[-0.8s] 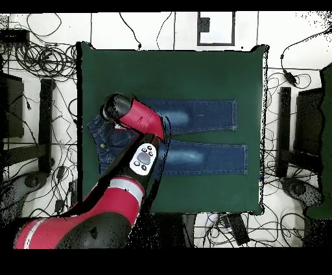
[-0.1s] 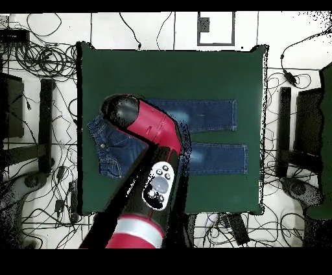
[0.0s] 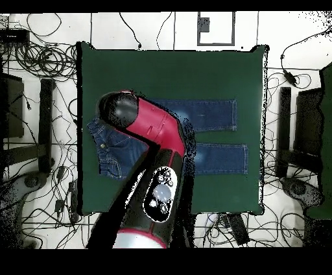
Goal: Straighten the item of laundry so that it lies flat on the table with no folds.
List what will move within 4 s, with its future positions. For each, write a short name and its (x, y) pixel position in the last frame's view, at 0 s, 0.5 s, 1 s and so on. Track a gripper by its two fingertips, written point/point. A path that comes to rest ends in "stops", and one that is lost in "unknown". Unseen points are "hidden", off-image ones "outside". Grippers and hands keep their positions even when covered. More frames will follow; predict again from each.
gripper: (133, 100)/(134, 112) (142, 93)/(143, 105) (146, 94)/(147, 106) (139, 96)/(140, 108) (138, 92)/(139, 104) (132, 100)/(133, 110) (119, 103)/(120, 113) (115, 99)/(117, 109) (113, 96)/(116, 105)

